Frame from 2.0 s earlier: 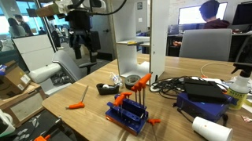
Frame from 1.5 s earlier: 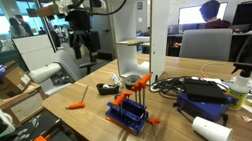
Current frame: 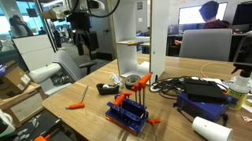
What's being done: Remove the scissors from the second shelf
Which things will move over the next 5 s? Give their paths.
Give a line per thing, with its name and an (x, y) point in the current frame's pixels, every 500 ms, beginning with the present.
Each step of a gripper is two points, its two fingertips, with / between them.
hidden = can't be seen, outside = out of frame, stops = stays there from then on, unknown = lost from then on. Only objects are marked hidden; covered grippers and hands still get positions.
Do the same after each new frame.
gripper: (94, 59)/(83, 56) (104, 50)/(94, 47) (118, 38)/(109, 35) (127, 33)/(121, 29) (130, 35)/(125, 31) (137, 39)/(133, 34) (142, 43)/(137, 39) (145, 45)/(140, 42) (145, 44)/(143, 43) stops

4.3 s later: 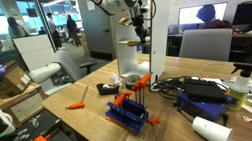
yellow-handled scissors: (137, 43) (137, 43) (133, 47) (124, 58) (114, 69) (105, 77) (102, 83) (103, 87) (104, 102) stops
gripper: (145, 43)/(144, 42) (145, 43)/(143, 43) (142, 45)/(141, 45) (132, 58)/(131, 57) (122, 68)/(121, 67) (114, 77)/(113, 76) (110, 84)/(109, 83) (111, 88)/(110, 86) (111, 90)/(110, 85) (113, 86)/(110, 80) (113, 65)/(109, 61)

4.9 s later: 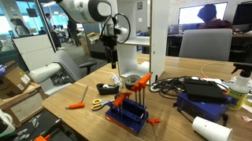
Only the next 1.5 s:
gripper: (114, 69)/(110, 63) (101, 47)/(93, 45) (89, 41)/(78, 40) (85, 45)/(72, 43)

